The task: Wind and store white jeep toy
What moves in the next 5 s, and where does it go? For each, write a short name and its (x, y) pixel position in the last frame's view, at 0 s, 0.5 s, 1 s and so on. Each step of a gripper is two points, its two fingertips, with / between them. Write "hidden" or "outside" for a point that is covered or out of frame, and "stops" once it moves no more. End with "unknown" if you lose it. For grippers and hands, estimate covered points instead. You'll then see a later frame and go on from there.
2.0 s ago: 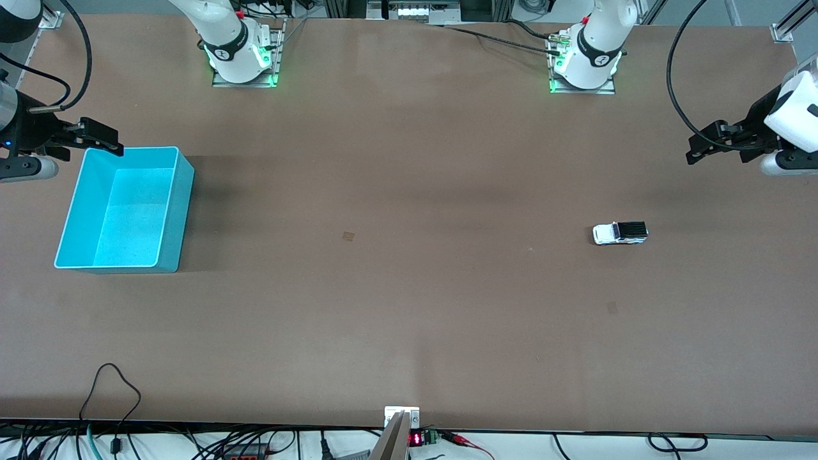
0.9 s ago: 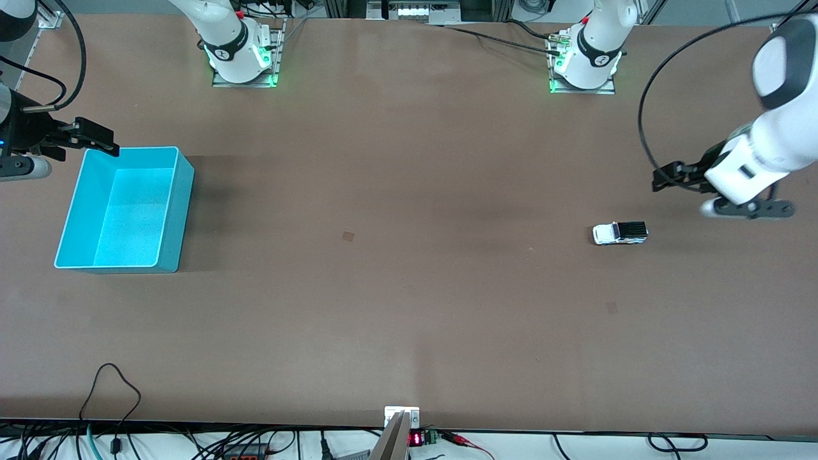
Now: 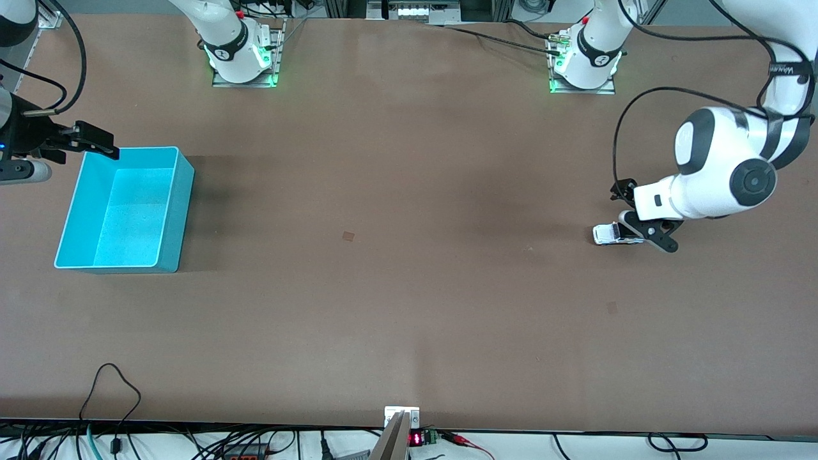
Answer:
robot's left gripper: (615, 197)/(645, 217) (635, 212)/(653, 243) (634, 212)/(642, 245) (632, 218)/(637, 250) (623, 211)/(627, 243) (624, 223)/(625, 244) (626, 225)/(628, 242) (625, 227)/(627, 244) (617, 222)/(620, 240) stops
robot's right gripper: (71, 159)/(117, 155) (86, 170)/(130, 166) (94, 169)/(137, 165) stops

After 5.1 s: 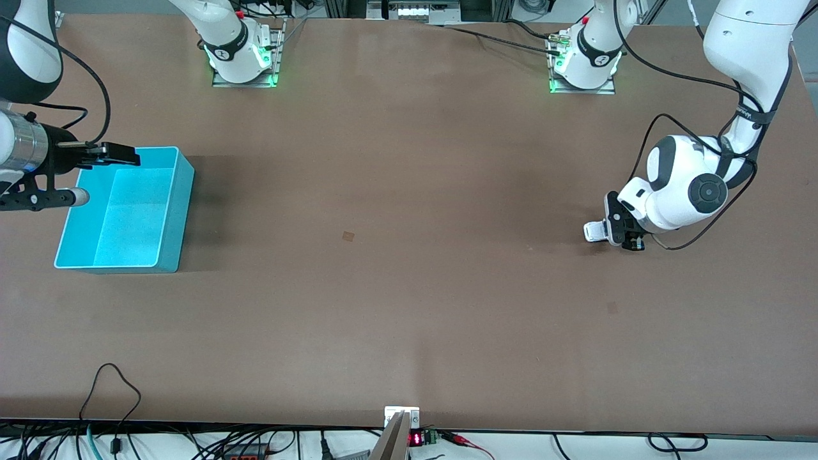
white jeep toy with black roof: (611, 230) (613, 229) (617, 230) (628, 230) (640, 229) (652, 229) (665, 229) (678, 229) (668, 229) (632, 228) (573, 226)
robot's left gripper: (615, 221)/(617, 238) (618, 221)/(619, 238) (622, 221)/(624, 238) (633, 221)/(635, 238) (649, 220)/(651, 237) (657, 220)/(660, 237) (671, 220)/(673, 237) (683, 220)/(685, 237) (677, 220)/(678, 244) (690, 215)/(692, 248) (688, 223)/(689, 258)

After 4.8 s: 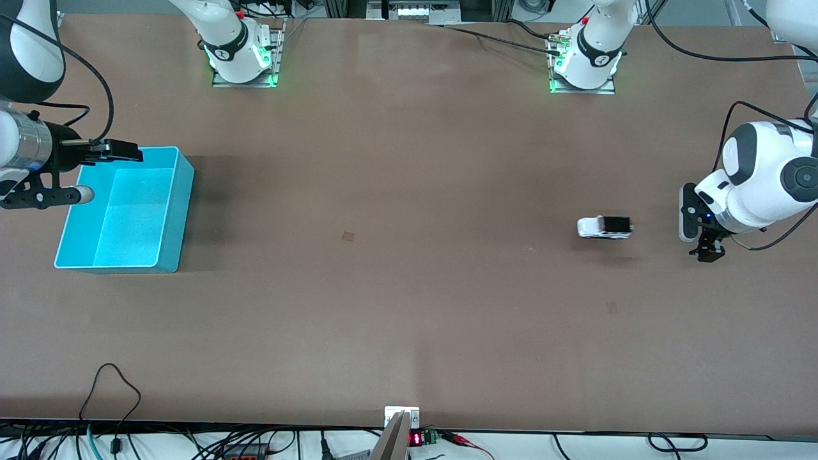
white jeep toy with black roof: (605, 227) (535, 224) (465, 222) (394, 220) (326, 217) (280, 215) (263, 215) stops
robot's left gripper: (693, 217)/(694, 251) (666, 230)/(669, 265) (630, 227)/(642, 264) (624, 220)/(654, 250) (624, 228)/(664, 244) (653, 220)/(697, 224) (682, 220)/(729, 220) (694, 206)/(743, 204) (701, 205)/(750, 202) (704, 199)/(754, 196) (708, 192)/(758, 190)
robot's right gripper: (100, 161)/(141, 157) (100, 161)/(141, 157) (100, 161)/(141, 157) (99, 160)/(141, 157) (99, 160)/(140, 156) (99, 160)/(140, 156) (106, 167)/(146, 165) (140, 172)/(177, 184) (207, 165)/(228, 192) (252, 182)/(255, 214) (267, 198)/(265, 229)

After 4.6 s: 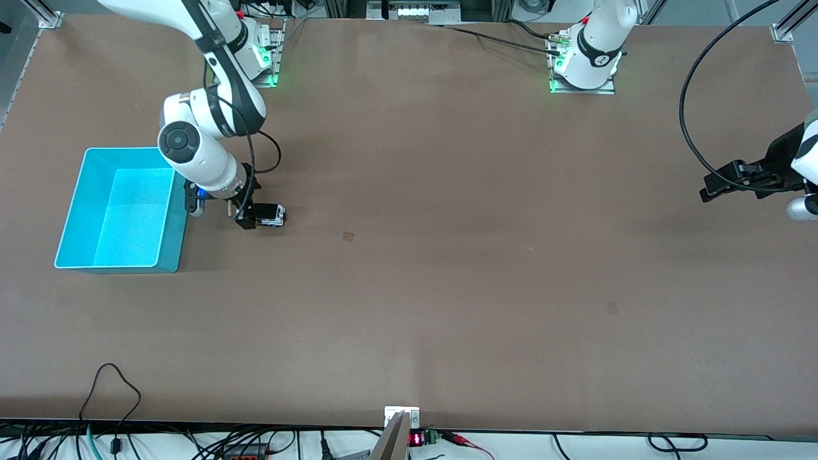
white jeep toy with black roof: (261, 215) (261, 215) (261, 215) (261, 215) (257, 215) (224, 209) (168, 198) (138, 192) (133, 193) (135, 198) (141, 200)
robot's right gripper: (259, 190)/(259, 221) (267, 199)/(265, 230) (270, 198)/(268, 229) (270, 204)/(271, 224) (268, 206)/(270, 223) (230, 196)/(238, 212) (165, 184)/(182, 191) (133, 180)/(152, 181) (124, 178)/(141, 177) (132, 190)/(148, 190) (140, 193)/(157, 192)

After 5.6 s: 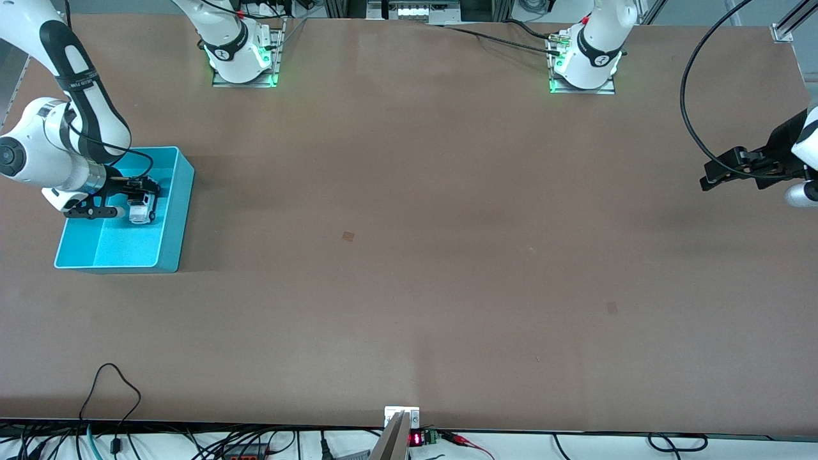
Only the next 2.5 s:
robot's right gripper: (139, 193)/(160, 192) (109, 192)/(141, 192) (42, 180)/(84, 180) (5, 158)/(57, 156) (33, 149)/(83, 144) (42, 157)/(92, 150)

